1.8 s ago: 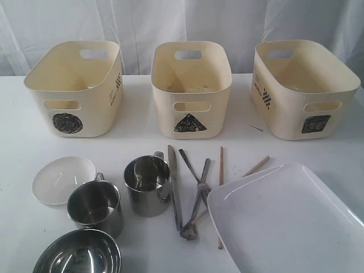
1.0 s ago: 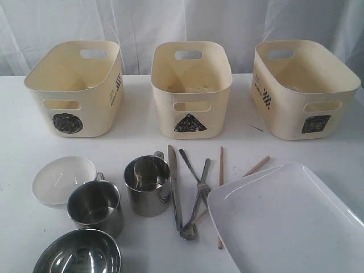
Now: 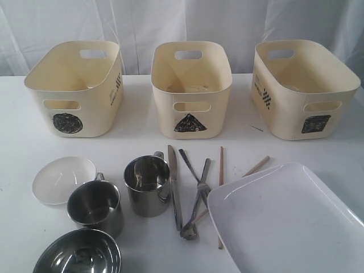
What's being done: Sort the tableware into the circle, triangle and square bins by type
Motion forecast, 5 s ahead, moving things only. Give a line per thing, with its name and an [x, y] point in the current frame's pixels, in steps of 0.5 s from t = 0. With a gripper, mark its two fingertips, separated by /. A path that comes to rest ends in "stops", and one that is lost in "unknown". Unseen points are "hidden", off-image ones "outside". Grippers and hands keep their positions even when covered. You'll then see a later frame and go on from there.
small white bowl: [64, 181] [64, 181] [64, 181] [64, 181] [64, 181] [64, 181] [58, 179] [44, 152] [43, 61] [56, 52] [72, 65]
robot's left gripper: outside outside outside [10, 133]/[43, 132] [33, 141]/[64, 145] [38, 150]/[69, 153] [52, 149]/[60, 149] [34, 113]/[42, 113] [13, 0]/[21, 0] outside [68, 22]/[74, 24]

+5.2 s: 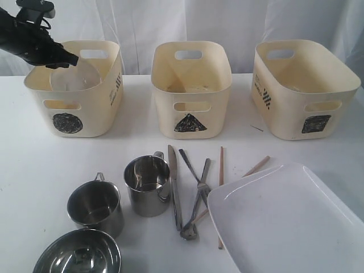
small white bowl: [75, 79] [77, 94] stops
steel mug: [96, 208] [96, 208] [96, 208] [96, 208] [96, 208] [96, 208] [94, 206] [105, 202] [111, 214] stops
robot's left gripper: [62, 19]/[78, 22] [53, 7]/[77, 11] outside outside/[24, 50] [54, 113]/[79, 120] [74, 137]/[97, 145] [96, 146]/[116, 158] [95, 145]/[115, 158] [95, 138]/[115, 150] [94, 148]/[114, 160] [96, 154]/[116, 164]

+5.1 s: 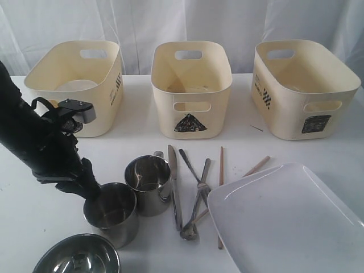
small white bowl: [77, 95] [77, 95] [77, 95] [77, 95] [77, 95] [77, 95] [77, 95] [78, 94] [84, 87] [87, 83] [85, 84]
steel mug: [111, 214] [111, 214] [102, 216] [97, 188] [83, 131] [69, 73] [65, 49] [76, 70] [82, 79] stops
robot's left gripper: [97, 154]/[117, 164] [110, 161]/[130, 172] [110, 167]/[118, 171] [110, 137]/[113, 140] [69, 47]/[73, 51] outside [74, 1]/[79, 4] [81, 8]/[94, 17] outside [15, 3]/[46, 12] [37, 130]/[65, 143]

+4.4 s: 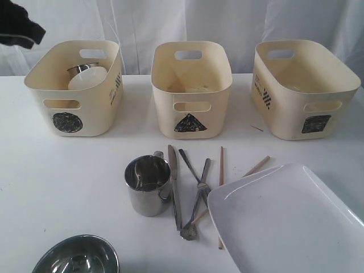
steel mug: [85, 77] [83, 78] [80, 79] [79, 79] stops
steel bowl: [76, 265] [76, 265] [76, 265] [76, 265] [76, 265] [76, 265] [77, 265] [77, 265] [73, 242] [62, 182] [49, 104]
robot's left gripper: outside [39, 122]/[67, 134] [49, 164]/[79, 174] [51, 170]/[90, 182] [52, 200]/[89, 216] [61, 211]/[97, 226] [68, 214]/[103, 229] [69, 217]/[104, 233] [83, 219]/[89, 223] [68, 179]/[75, 184] [21, 9]/[30, 14]

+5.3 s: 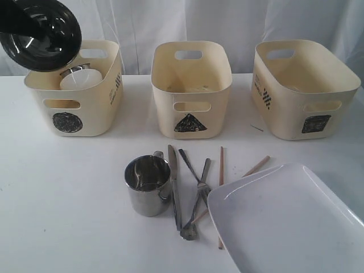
small white bowl: [81, 84] [81, 84] [83, 84] [91, 82] [97, 82] hidden hidden hidden [97, 82] stops
steel mug: [77, 79] hidden hidden [89, 76] stops
steel bowl: [40, 34] [58, 48] [71, 66] [69, 97] [67, 104] stops
robot's left gripper: outside outside [70, 18]/[77, 18] [50, 6]/[72, 8] [86, 35]/[107, 40] [110, 88]/[139, 97] [129, 110]/[159, 115] [146, 105]/[177, 112] [144, 123]/[174, 130] [145, 134]/[174, 142] [145, 134]/[174, 143]

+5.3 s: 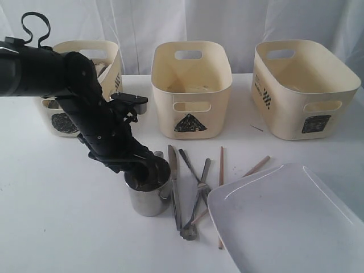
steel mug: [148, 185] [144, 186] [144, 186] [131, 148] [117, 111] [103, 94] [89, 92] [77, 90] [70, 90] hidden [68, 90]
robot's left gripper: [145, 135]/[174, 143] [140, 133]/[168, 144] [146, 129]/[176, 140] [156, 131]/[185, 136] [144, 98]/[149, 99] outside [77, 19]/[82, 20] [56, 5]/[84, 7] [44, 7]/[76, 10] [133, 83]/[161, 87] [160, 106]/[186, 112]

